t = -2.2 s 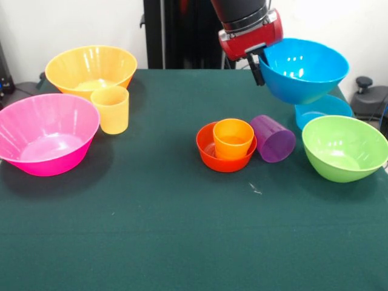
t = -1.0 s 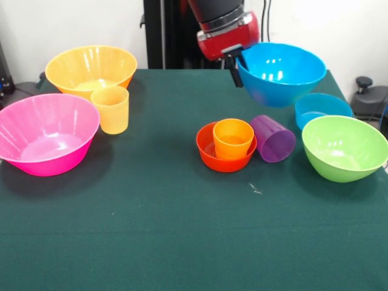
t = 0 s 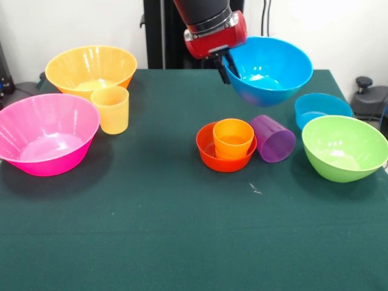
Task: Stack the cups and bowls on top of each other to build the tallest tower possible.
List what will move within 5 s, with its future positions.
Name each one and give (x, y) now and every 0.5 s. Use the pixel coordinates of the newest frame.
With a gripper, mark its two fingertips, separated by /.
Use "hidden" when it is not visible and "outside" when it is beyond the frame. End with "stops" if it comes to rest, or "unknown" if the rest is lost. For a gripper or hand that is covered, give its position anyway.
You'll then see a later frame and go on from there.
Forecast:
large blue bowl: (268, 71) (265, 75) (259, 78) (252, 81) (245, 88) (239, 91) (237, 92) (248, 90) (277, 87) (286, 83) (279, 83)
gripper: (234, 82)/(234, 82) (231, 86)/(231, 86) (225, 87)/(225, 87) (217, 92)/(217, 92) (212, 99)/(212, 99) (207, 102)/(207, 102) (201, 105)/(201, 105) (213, 102)/(213, 102) (245, 99)/(245, 99) (251, 94)/(251, 94) (244, 94)/(244, 94)

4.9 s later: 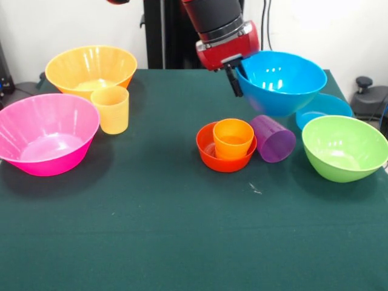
large blue bowl: (281, 83) (271, 84) (267, 84) (259, 85) (253, 86) (253, 87) (260, 87) (265, 86) (258, 88) (248, 90) (259, 96)
gripper: (246, 94)/(246, 94) (237, 95)/(237, 95) (233, 95)/(233, 95) (226, 95)/(226, 95) (218, 97)/(218, 97) (221, 98)/(221, 98) (233, 98)/(233, 98) (235, 98)/(235, 98) (226, 100)/(226, 100) (219, 101)/(219, 101) (228, 108)/(228, 108)

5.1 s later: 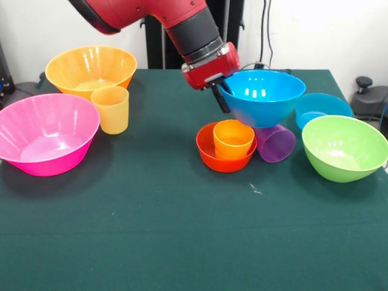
large blue bowl: (261, 98) (277, 105) (280, 108) (277, 109) (270, 108) (268, 107) (273, 103) (274, 102) (277, 99) (285, 90) (286, 84)
orange cup: (233, 140) (230, 139) (230, 139) (229, 140) (225, 140) stops
gripper: (231, 109)/(231, 109) (247, 116)/(247, 116) (252, 119)/(252, 119) (248, 120)/(248, 120) (241, 118)/(241, 118) (238, 118)/(238, 118) (244, 114)/(244, 114) (244, 114)/(244, 114) (245, 111)/(245, 111) (257, 100)/(257, 100) (256, 95)/(256, 95)

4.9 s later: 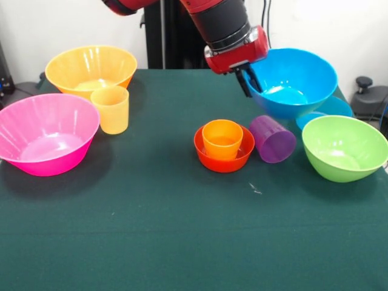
large blue bowl: (290, 83) (272, 85) (244, 93) (233, 95) (228, 96) (224, 95) (229, 84) (241, 74) (242, 70) (244, 70) (254, 69)
gripper: (256, 95)/(256, 95) (240, 97)/(240, 97) (214, 103)/(214, 103) (205, 106)/(205, 106) (203, 108)/(203, 108) (197, 107)/(197, 107) (202, 96)/(202, 96) (213, 86)/(213, 86) (215, 82)/(215, 82) (217, 82)/(217, 82) (226, 82)/(226, 82)

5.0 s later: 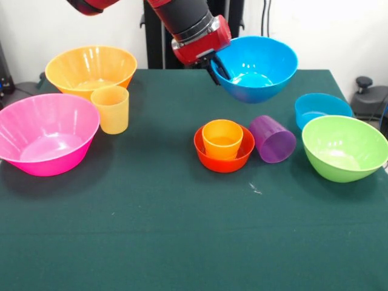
large blue bowl: (254, 69) (245, 76) (232, 82) (217, 85) (216, 86) (220, 86) (221, 85) (223, 85) (227, 85) (229, 85) (235, 90)
gripper: (226, 82)/(226, 82) (217, 88)/(217, 88) (202, 95)/(202, 95) (187, 98)/(187, 98) (187, 99)/(187, 99) (191, 98)/(191, 98) (193, 97)/(193, 97) (194, 97)/(194, 97) (198, 97)/(198, 97) (200, 98)/(200, 98) (203, 99)/(203, 99)

